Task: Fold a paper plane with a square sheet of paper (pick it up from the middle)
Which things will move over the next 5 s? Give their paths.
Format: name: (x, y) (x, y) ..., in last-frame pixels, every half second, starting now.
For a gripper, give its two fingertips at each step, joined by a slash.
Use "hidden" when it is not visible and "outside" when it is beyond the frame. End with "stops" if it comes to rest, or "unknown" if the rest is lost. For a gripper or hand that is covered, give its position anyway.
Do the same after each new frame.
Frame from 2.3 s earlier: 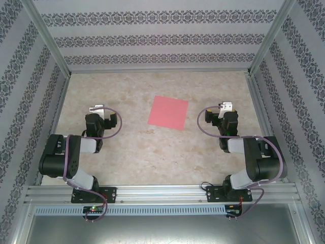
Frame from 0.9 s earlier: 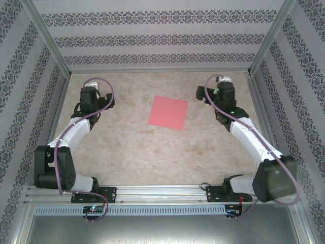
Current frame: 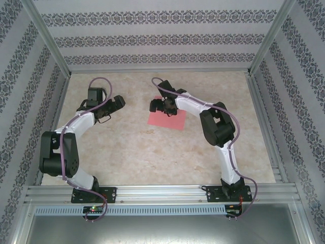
pink square paper sheet: (168, 113) (175, 126) (182, 138) (183, 140) (183, 140) (183, 140) (176, 139) (174, 139) (173, 139) (161, 131) (156, 128)
robot's left gripper: (108, 109)/(122, 102) (112, 113)/(126, 106) (119, 116)/(132, 109) (125, 113)/(139, 107) (126, 115)/(139, 108) (126, 115)/(140, 108) (127, 116)/(140, 109) (127, 118)/(140, 110) (130, 119)/(143, 112) (136, 122)/(145, 113) (141, 123)/(149, 113)
robot's right gripper: (154, 109)/(168, 112) (160, 122)/(174, 123) (170, 142)/(185, 140) (173, 134)/(191, 135) (172, 140)/(189, 140) (173, 142)/(187, 142) (171, 138)/(184, 139) (168, 133)/(185, 133) (173, 134)/(181, 135) (160, 123)/(165, 125) (161, 121)/(164, 125)

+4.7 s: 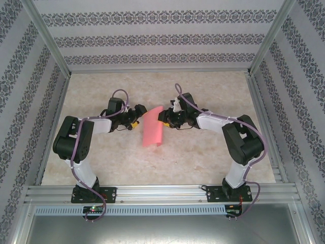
pink square paper sheet: (153, 127) (157, 129) (157, 124) (159, 123) (161, 125) (164, 126) (168, 127) (169, 129) stops
robot's left gripper: (139, 122)/(147, 112) (144, 124)/(151, 114) (152, 124)/(157, 116) (155, 118)/(155, 117) (157, 117)/(157, 117) (162, 119)/(162, 119) (172, 119)/(172, 119) (168, 123)/(168, 123) (167, 124)/(167, 124) (160, 125)/(166, 121) (149, 120)/(157, 115)
robot's right gripper: (158, 120)/(161, 122) (162, 121)/(165, 125) (163, 114)/(166, 118) (166, 117)/(168, 121) (166, 120)/(171, 127) (173, 115)/(185, 124) (180, 121)/(192, 129) (174, 126)/(183, 131) (172, 128)/(179, 132) (174, 129)/(179, 132) (173, 130)/(180, 133)

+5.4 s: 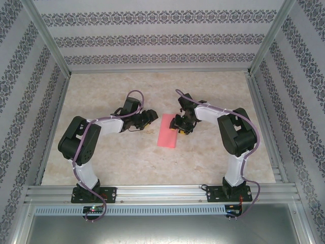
robot's left gripper: (150, 123)/(157, 118) (151, 124)/(158, 119) (154, 124)/(159, 120) (160, 124)/(163, 122) (166, 125)/(167, 125) (164, 129)/(165, 129) stops
robot's right gripper: (173, 130)/(180, 133) (172, 130)/(180, 134) (172, 131)/(180, 134) (172, 131)/(180, 134) (172, 131)/(180, 134) (172, 130)/(180, 133) (174, 123)/(178, 125) (171, 130)/(171, 130) (172, 132)/(172, 132) (183, 134)/(183, 134) (170, 129)/(170, 129)

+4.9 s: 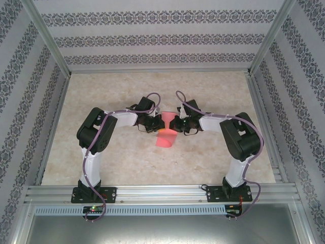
robot's right gripper: (170, 128)/(170, 128) (181, 129)/(181, 129) (171, 123)/(171, 123) (184, 121)/(184, 121) (173, 121)/(173, 121) (185, 114)/(185, 114) (171, 128)/(171, 128) (171, 137)/(171, 137) (174, 138)/(174, 138) (169, 140)/(169, 140) (176, 151)/(176, 151)

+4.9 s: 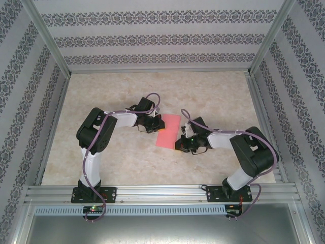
pink square paper sheet: (168, 131) (168, 131) (165, 131) (160, 132) stops
robot's left gripper: (163, 131)/(164, 131) (163, 131)/(164, 131) (163, 130)/(163, 130) (154, 129)/(154, 129) (158, 129)/(159, 129) (164, 135)/(164, 135) stops
robot's right gripper: (174, 149)/(174, 149) (168, 142)/(168, 142) (176, 153)/(176, 153) (174, 132)/(174, 132) (164, 125)/(164, 125) (165, 128)/(165, 128) (165, 128)/(165, 128) (163, 129)/(163, 129) (170, 116)/(170, 116) (169, 117)/(169, 117) (167, 124)/(167, 124)

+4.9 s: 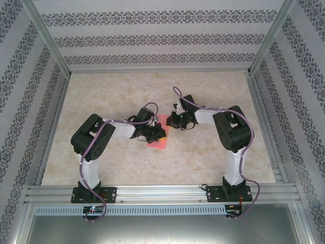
robot's left gripper: (166, 137)/(166, 137) (167, 132)/(168, 132) (169, 135)/(169, 135) (168, 147)/(168, 146) (165, 141)/(170, 139) (138, 131)/(149, 124) (121, 133)/(134, 122) (121, 135)/(134, 124) (124, 136)/(136, 125) stops
robot's right gripper: (167, 125)/(167, 125) (167, 123)/(167, 123) (167, 123)/(167, 123) (168, 122)/(168, 122) (169, 120)/(169, 120) (161, 123)/(170, 124) (149, 140)/(163, 135) (150, 142)/(164, 137) (151, 139)/(164, 137) (150, 140)/(165, 137) (156, 139)/(166, 136)

